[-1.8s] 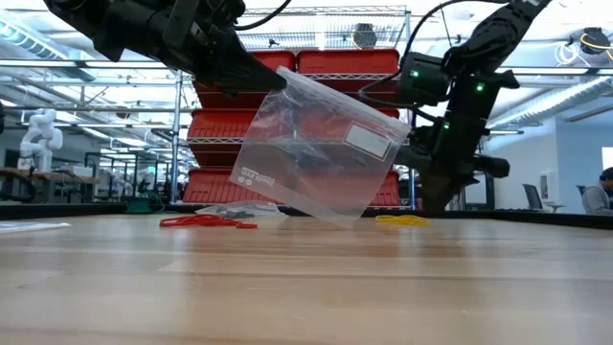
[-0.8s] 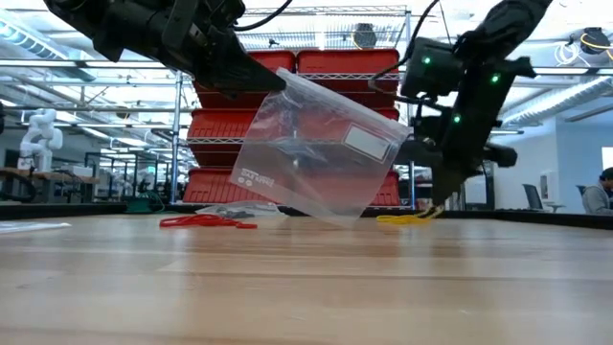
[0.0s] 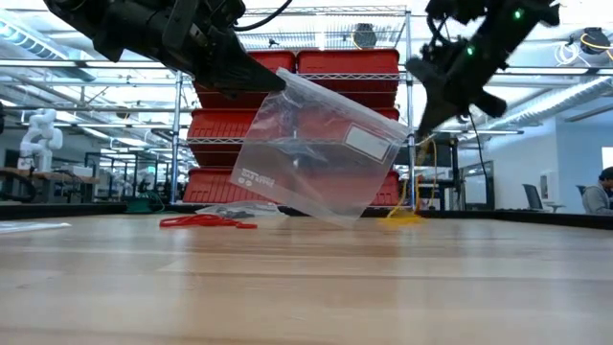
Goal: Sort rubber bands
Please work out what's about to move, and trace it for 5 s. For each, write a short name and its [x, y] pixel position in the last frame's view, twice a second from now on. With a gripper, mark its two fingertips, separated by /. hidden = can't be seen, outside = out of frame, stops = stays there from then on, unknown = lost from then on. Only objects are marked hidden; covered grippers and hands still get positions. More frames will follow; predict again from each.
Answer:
yellow rubber band: [411, 179] [378, 102] [340, 41] [334, 30] [394, 73] [436, 133] [465, 187] [463, 213] [444, 214] [447, 221] [449, 227]
robot's right gripper: [418, 134]/[418, 134] [383, 49]/[383, 49] outside outside [428, 26]/[428, 26] [486, 94]/[486, 94] [498, 196]/[498, 196] [451, 185]/[451, 185] [432, 191]/[436, 192] [457, 205]/[468, 206] [431, 226]/[458, 231]

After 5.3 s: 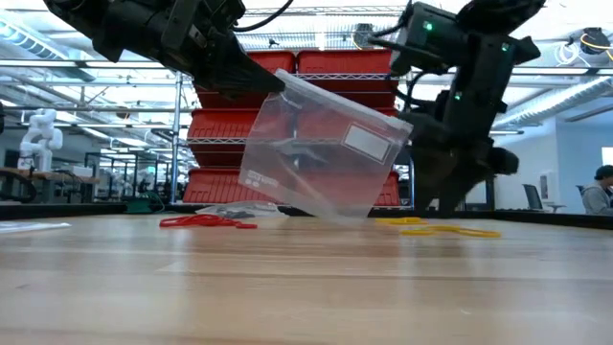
clear zip bag: [323, 149] [324, 150] [324, 150] [321, 150] [321, 150] [320, 150] [320, 151] [319, 151] [318, 152] [310, 152] [290, 148]
yellow rubber band: [450, 231] [452, 231] [460, 232] [469, 233] [470, 232] [471, 229] [423, 181] [375, 134] [333, 99] [312, 113] [309, 128]
robot's right gripper: [418, 212]/[440, 217] [399, 227]/[410, 227] [438, 206]/[438, 206] [457, 198]/[463, 200] [449, 239]/[473, 233] [457, 249]/[468, 246] [483, 214]/[484, 214] [374, 93]/[374, 93] [323, 109]/[323, 109] [305, 111]/[305, 111] [299, 117]/[309, 127]

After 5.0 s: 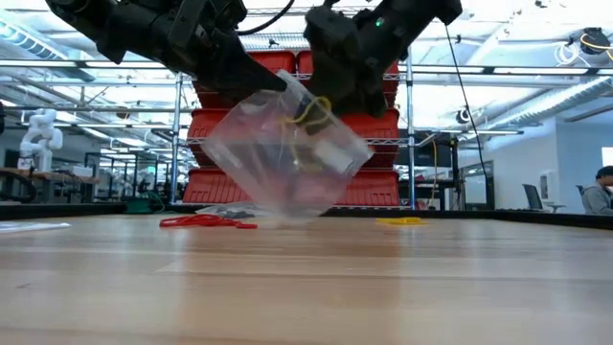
clear zip bag: [287, 149] [322, 141] [321, 144] [315, 150] [308, 159] stops
yellow rubber band: [307, 128] [337, 121] [339, 141] [330, 154] [323, 166] [323, 168] [322, 169] [321, 171] stops
yellow rubber band: [399, 220] [399, 220] [399, 220] [399, 220] [399, 220] [398, 218] [399, 219] [400, 220] [402, 218] [405, 200] [426, 169]
yellow rubber band: [398, 221] [398, 221] [398, 221] [398, 221] [398, 221] [396, 220] [398, 221] [399, 221] [400, 221] [403, 219] [417, 217]
robot's left gripper: [285, 87]/[285, 87] [289, 73]/[289, 72] [289, 77]/[289, 76] [284, 89]/[284, 89] [280, 102]/[280, 102] [280, 103]/[280, 103] stops
robot's right gripper: [298, 120]/[308, 130] [323, 67]/[331, 80] [395, 99]/[399, 102] [420, 161]/[425, 161] [397, 215]/[409, 214] [402, 215]/[408, 214] [405, 188]/[405, 188] [399, 211]/[414, 209] [408, 223]/[415, 222] [399, 175]/[399, 175] [421, 119]/[421, 119]

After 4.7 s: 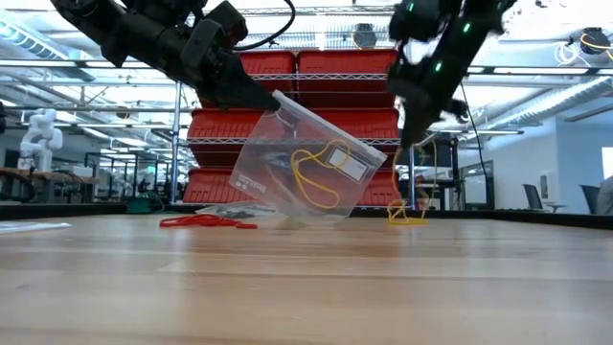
yellow rubber band: [410, 183] [440, 157] [461, 145] [498, 88] [508, 158] [484, 175] [531, 178] [578, 180] [591, 234] stops
yellow rubber band: [407, 215] [425, 218] [439, 217] [517, 148] [518, 214] [507, 226] [517, 227] [527, 228] [549, 235] stops
robot's right gripper: [403, 147]/[403, 147] [431, 100]/[431, 100] [455, 72]/[455, 72] [491, 14]/[491, 14] [491, 92]/[491, 92] [475, 122]/[475, 122] [507, 116]/[507, 116] outside outside outside/[611, 189] [529, 218]/[527, 214]

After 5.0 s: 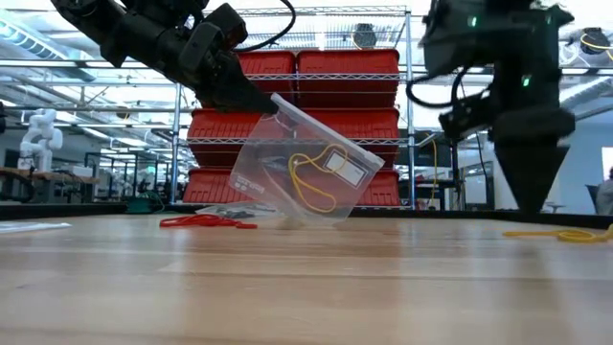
yellow rubber band: [591, 234] [591, 234] [577, 235] [565, 237] stops
yellow rubber band: [549, 235] [547, 235] [483, 174] [433, 133] [442, 175] [451, 217] [459, 219] [462, 226] [463, 229] [463, 229] [451, 212]
robot's right gripper: [529, 218]/[527, 214] [517, 236]/[517, 235] [455, 162]/[455, 162] [443, 93]/[443, 93] [439, 173]/[439, 173] [433, 202]/[433, 202] [445, 204]/[445, 204] [454, 209]/[465, 213] [437, 215]/[469, 220] [435, 239]/[462, 240] [451, 236]/[452, 236]

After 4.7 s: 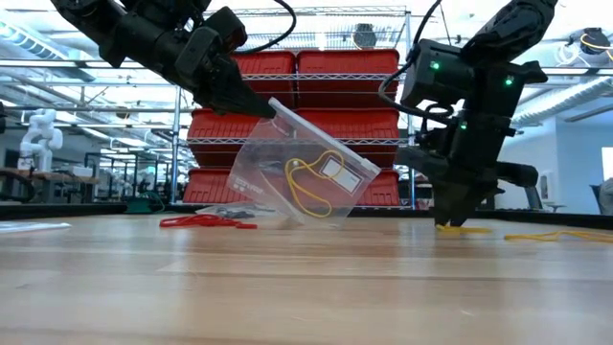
yellow rubber band: [464, 229] [442, 200] [421, 171] [400, 142] [454, 207] [462, 226] [462, 228] [462, 228] [462, 228] [480, 201] [499, 174]
robot's right gripper: [447, 242]/[460, 241] [429, 202]/[429, 202] [341, 80]/[341, 80] [400, 101]/[400, 101] [466, 194]/[466, 194] [441, 207]/[445, 206] [445, 207]/[455, 206] [452, 230]/[461, 228] [455, 231]/[456, 231] [453, 185]/[453, 185] [489, 131]/[489, 131]

